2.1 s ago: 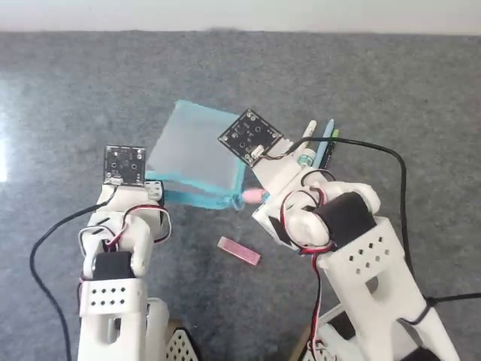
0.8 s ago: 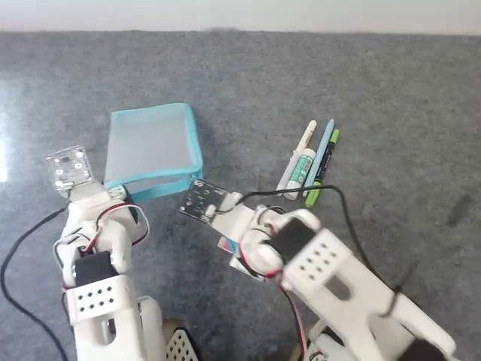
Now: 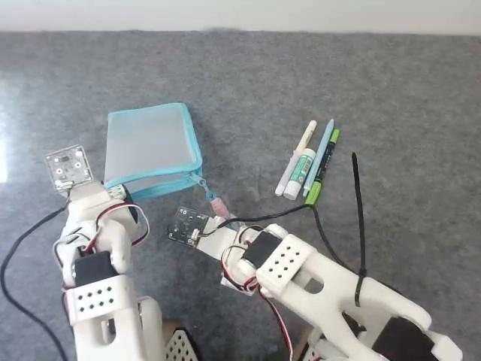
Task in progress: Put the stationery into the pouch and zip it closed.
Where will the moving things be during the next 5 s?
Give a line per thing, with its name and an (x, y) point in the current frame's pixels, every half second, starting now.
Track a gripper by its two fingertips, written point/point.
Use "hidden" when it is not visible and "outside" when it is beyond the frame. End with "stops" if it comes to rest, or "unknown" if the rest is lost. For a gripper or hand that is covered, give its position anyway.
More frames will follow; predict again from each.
small pink case: hidden (245, 243) (247, 246) (247, 247) (250, 253) (253, 248) (256, 244) (259, 240) hidden hidden hidden
right gripper: (225, 262)/(240, 235) (252, 228)/(268, 208) (241, 247)/(256, 224) (241, 255)/(256, 233) (249, 265)/(256, 242) (251, 258)/(259, 240) (254, 250)/(263, 237) (254, 244)/(263, 235) (245, 244)/(253, 235) (244, 241)/(252, 233) (256, 235)/(264, 228)

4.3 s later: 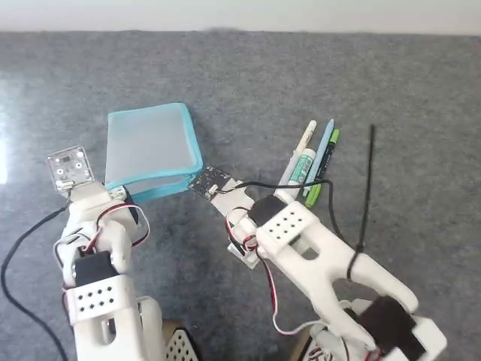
translucent pouch with blue trim: (152, 152) (154, 151) (157, 149) (189, 149) (207, 148) (202, 144) (195, 139) (195, 138) (208, 150) stops
left gripper: (106, 185)/(110, 187) (110, 184)/(114, 186) (115, 184)/(118, 185) (144, 183)/(148, 185) (164, 184)/(167, 185) (164, 185)/(168, 187) (162, 185)/(166, 187) (165, 185)/(169, 187) stops
right gripper: (239, 244)/(247, 235) (251, 238)/(259, 230) (263, 232)/(272, 224) (252, 229)/(260, 221) (228, 211)/(236, 203) (206, 179)/(215, 172) (189, 154)/(198, 147) (177, 161)/(192, 144) (298, 138)/(322, 133) (307, 156)/(331, 152) (316, 173)/(339, 171)

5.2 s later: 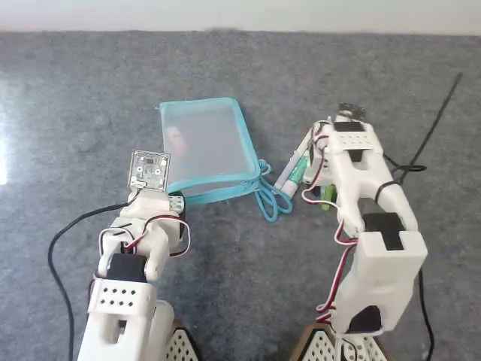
green and black marker: (333, 171) (339, 175) (345, 180) (348, 170) (277, 154) (259, 225) (258, 220) (231, 183) (214, 181) stops
right gripper: (319, 180)/(343, 179) (329, 190)/(346, 190) (338, 200)/(349, 200) (340, 190)/(351, 190) (292, 183)/(301, 178) (270, 241)/(277, 232) (262, 230)/(270, 222) (237, 195)/(245, 187) (210, 167)/(226, 153) (278, 157)/(300, 151) (303, 162)/(322, 158)

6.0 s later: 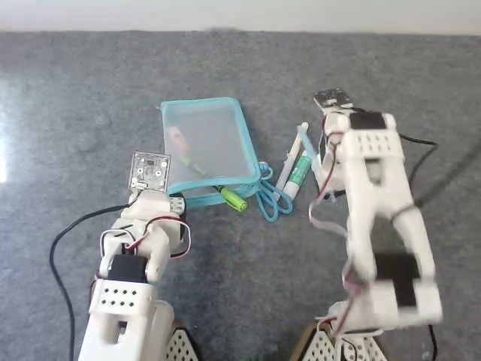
translucent pouch with blue trim: (208, 152) (208, 152) (208, 152) (208, 151) (208, 151) (198, 154) (192, 155) (192, 155) (194, 155) (200, 153) (205, 152)
small pink case: (178, 141) (178, 141) (178, 141) (184, 134) (185, 122) (183, 120) (181, 120) (181, 120) (182, 120) (184, 118) (186, 116)
green and black marker: (213, 183) (214, 180) (215, 178) (208, 159) (202, 138) (197, 136) (195, 138) (195, 138) (195, 138) hidden hidden
light blue pen: (317, 164) (283, 182) (249, 200) (217, 182) (208, 173) (194, 171) (187, 171) (187, 171) (187, 171) hidden hidden
green and white glue stick: (298, 174) (298, 174) (298, 174) (298, 174) hidden (297, 175) (300, 176) (306, 180) (298, 187) (269, 196) (241, 204)
left gripper: (167, 188)/(171, 190) (167, 188)/(171, 190) (167, 188)/(171, 190) (167, 188)/(171, 190) (167, 188)/(171, 190) (149, 186)/(152, 187) (139, 184)/(143, 186) (139, 184)/(143, 186) (142, 185)/(146, 186) (151, 187)/(155, 188) (160, 188)/(163, 190)
right gripper: (319, 176)/(327, 172) (291, 194)/(298, 189) (263, 212)/(268, 205) (215, 186)/(225, 175) (222, 170)/(239, 156) (261, 173)/(284, 165) (287, 178)/(310, 175) (297, 181)/(316, 181) (289, 187)/(304, 186) (257, 194)/(271, 189) (226, 202)/(238, 193)

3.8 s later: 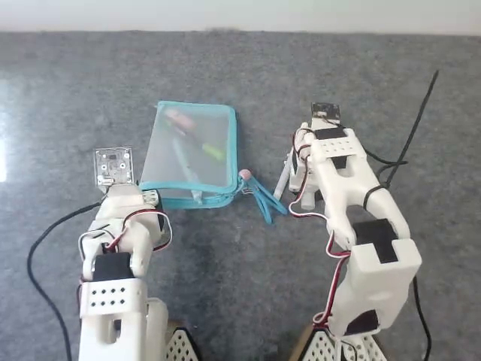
translucent pouch with blue trim: (192, 155) (198, 154) (203, 153) stops
light blue pen: (187, 171) hidden hidden hidden hidden (192, 158) stops
green and white glue stick: (309, 183) (280, 192) (252, 201) (225, 202) (204, 176) (182, 150) (173, 139) stops
white pen: (290, 161) (290, 161) (290, 161) (290, 161) hidden hidden hidden hidden (287, 163) (283, 151) (267, 199)
left gripper: (139, 184)/(143, 186) (148, 186)/(151, 187) (156, 187)/(160, 189) (164, 189)/(167, 190) (166, 189)/(169, 190) (168, 189)/(171, 190) (167, 189)/(170, 190) stops
right gripper: (301, 184)/(317, 184) (270, 192)/(284, 188) (239, 199)/(251, 191) (214, 199)/(226, 188) (220, 173)/(235, 160) (225, 147)/(243, 132) (240, 148)/(260, 136) (262, 168)/(283, 161) (281, 175)/(294, 173) (283, 163)/(292, 159) (274, 214)/(281, 208)

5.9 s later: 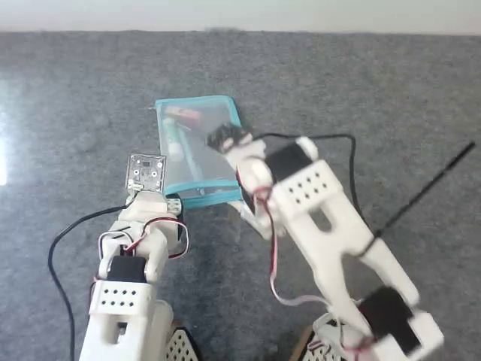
translucent pouch with blue trim: (204, 151) (204, 151) (204, 151) (204, 151) (204, 151) (204, 151) (204, 151) (200, 148) (196, 145) (190, 149) (172, 154)
small pink case: (183, 114) (183, 114) (183, 114) (183, 114) (183, 114) (183, 113) (183, 113) (177, 113) (170, 112) (169, 117) (162, 127)
green and black marker: (203, 134) (203, 134) (203, 134) (203, 134) (203, 134) (203, 134) (203, 134) (198, 131) (192, 128) (189, 133) (177, 141)
light blue pen: (189, 160) (189, 160) (189, 160) (189, 160) (188, 160) (184, 159) (181, 158) (176, 156) (174, 155) (170, 157) (153, 158)
green and white glue stick: (173, 139) (173, 139) (173, 139) (173, 139) (173, 139) (171, 139) (170, 139) (165, 139) (159, 139) (157, 142) (148, 147)
white pen: (253, 217) (257, 218) (273, 219) (266, 218) (253, 214) (238, 203) (223, 192) (205, 177) (191, 162) (181, 160) (161, 160)
left gripper: (163, 190)/(167, 191) (163, 190)/(167, 191) (163, 190)/(167, 191) (163, 190)/(167, 191) (163, 190)/(167, 191) (163, 190)/(167, 191) (163, 190)/(167, 191) (163, 189)/(167, 191) (163, 188)/(166, 189) (148, 182)/(152, 183) (116, 170)/(120, 171)
right gripper: (247, 219)/(254, 211) (252, 221)/(257, 213) (266, 222)/(270, 213) (262, 221)/(266, 213) (253, 219)/(258, 211) (238, 210)/(245, 201) (224, 200)/(232, 192) (209, 191)/(230, 178) (230, 175)/(280, 157) (268, 162)/(333, 148) (247, 175)/(304, 159)

